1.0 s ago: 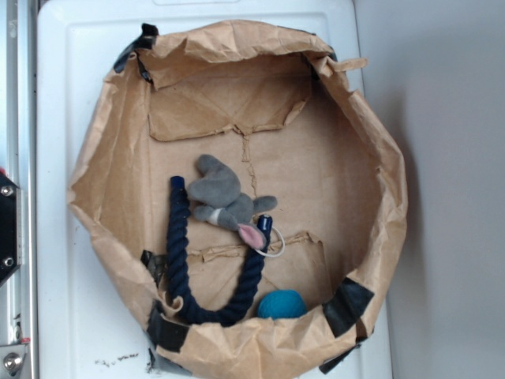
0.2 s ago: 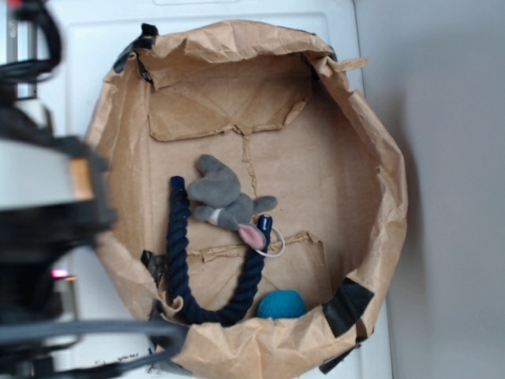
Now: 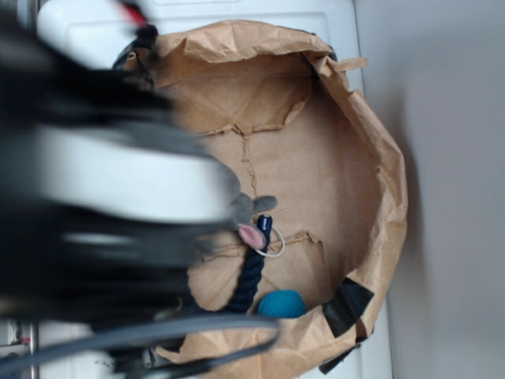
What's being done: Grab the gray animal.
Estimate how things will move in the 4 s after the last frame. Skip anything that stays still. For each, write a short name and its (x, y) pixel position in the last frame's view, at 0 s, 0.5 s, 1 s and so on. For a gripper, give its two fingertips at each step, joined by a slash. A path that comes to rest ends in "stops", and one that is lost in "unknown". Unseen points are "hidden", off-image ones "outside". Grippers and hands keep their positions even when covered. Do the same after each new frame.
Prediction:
gray plush bunny: (229, 201) hidden hidden hidden (229, 201) (229, 201) (230, 203) (228, 207) (221, 211)
black robot gripper: (118, 207)/(197, 209) (189, 186)/(268, 196) (204, 180)/(282, 192) (213, 164)/(287, 178) (228, 135)/(293, 154) (215, 136)/(273, 152) (211, 179)/(264, 197) (211, 197)/(250, 214) (219, 204)/(238, 215)

